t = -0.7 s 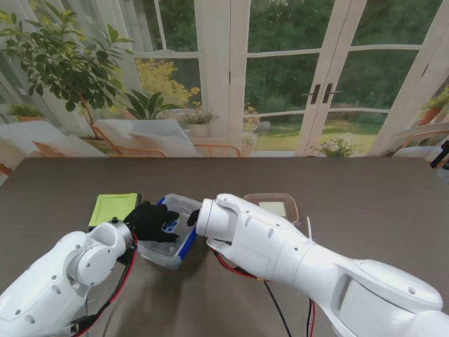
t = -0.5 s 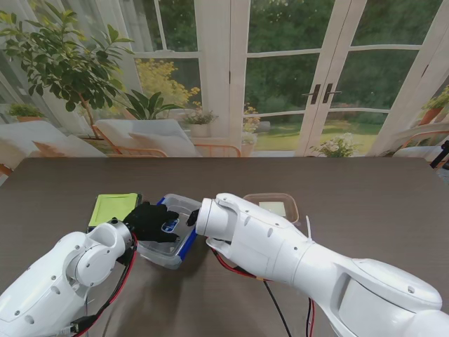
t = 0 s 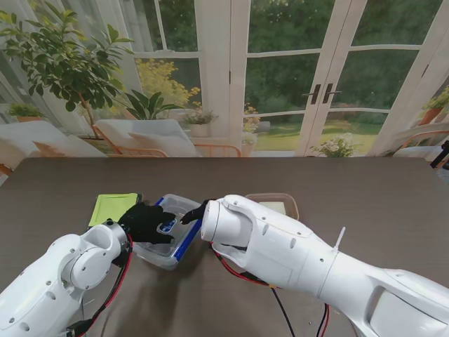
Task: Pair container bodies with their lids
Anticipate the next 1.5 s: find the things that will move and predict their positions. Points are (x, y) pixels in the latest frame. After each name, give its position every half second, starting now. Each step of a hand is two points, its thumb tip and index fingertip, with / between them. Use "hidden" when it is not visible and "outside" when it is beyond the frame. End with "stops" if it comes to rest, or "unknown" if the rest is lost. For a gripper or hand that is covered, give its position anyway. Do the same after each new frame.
left hand: (173, 240)/(175, 216) (173, 232)/(173, 210) (174, 232)/(172, 207) (175, 232)/(171, 205)
right hand: (182, 222)/(203, 210) (194, 206)/(206, 197) (215, 218)/(220, 202) (231, 227)/(229, 205)

